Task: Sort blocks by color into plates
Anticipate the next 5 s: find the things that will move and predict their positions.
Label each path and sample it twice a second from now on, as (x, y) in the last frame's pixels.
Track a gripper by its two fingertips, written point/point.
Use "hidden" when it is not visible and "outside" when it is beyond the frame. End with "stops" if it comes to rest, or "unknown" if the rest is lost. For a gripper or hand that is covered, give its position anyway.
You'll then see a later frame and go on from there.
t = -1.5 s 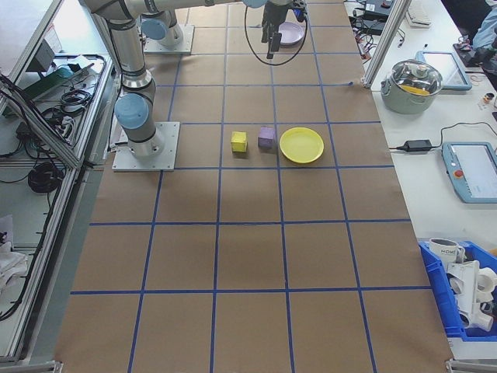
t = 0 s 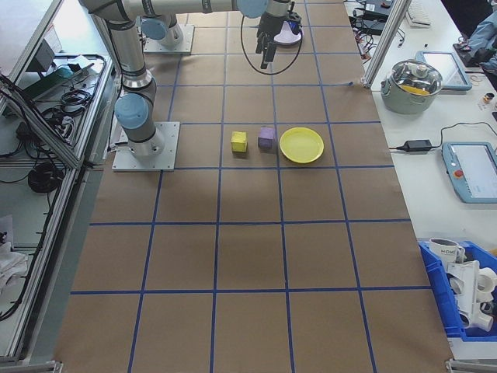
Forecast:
yellow block: (239, 141) (239, 141) (239, 141) (241, 140) (244, 139) (262, 136) (282, 134) (292, 136) (296, 140) (299, 144) (299, 145)
left gripper: (263, 69)/(266, 62) (252, 100)/(254, 93) (240, 132)/(242, 125) (237, 145)/(239, 138) (241, 143)/(244, 136) (259, 140)/(262, 134) (280, 137)/(283, 132) (288, 136)/(291, 131) (287, 136)/(290, 131) (287, 137)/(290, 131) (274, 144)/(278, 137)

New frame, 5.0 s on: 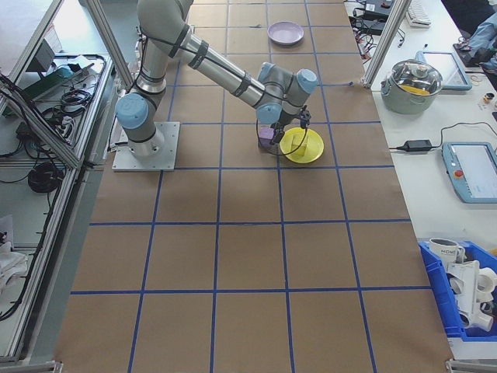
purple block: (266, 138) (262, 113) (257, 88) (252, 65) stops
left gripper: (273, 145)/(276, 138) (267, 120)/(269, 113) (260, 95)/(262, 88) (254, 72)/(255, 65) (259, 73)/(260, 66) (264, 75)/(266, 68) (267, 78)/(269, 72) (267, 77)/(268, 71) (262, 65)/(262, 59) stops
right gripper: outside outside outside outside outside outside outside outside (257, 44)/(259, 39) (256, 57)/(257, 51) (254, 71)/(255, 64)

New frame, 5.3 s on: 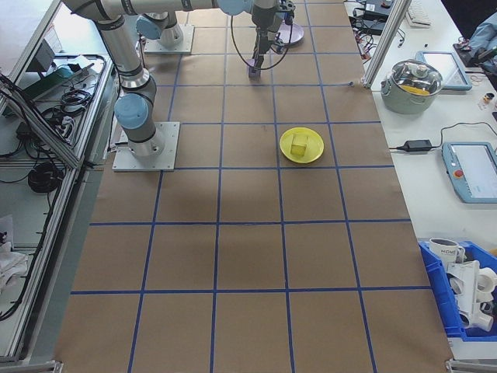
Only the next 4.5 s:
purple block: (253, 68) (257, 59) (263, 48) (275, 36) (287, 23) (290, 24) (291, 28) stops
right gripper: (253, 72)/(255, 65) (256, 63)/(258, 57) (262, 53)/(263, 47) (274, 39)/(275, 34) (286, 26)/(287, 20) outside outside outside outside outside

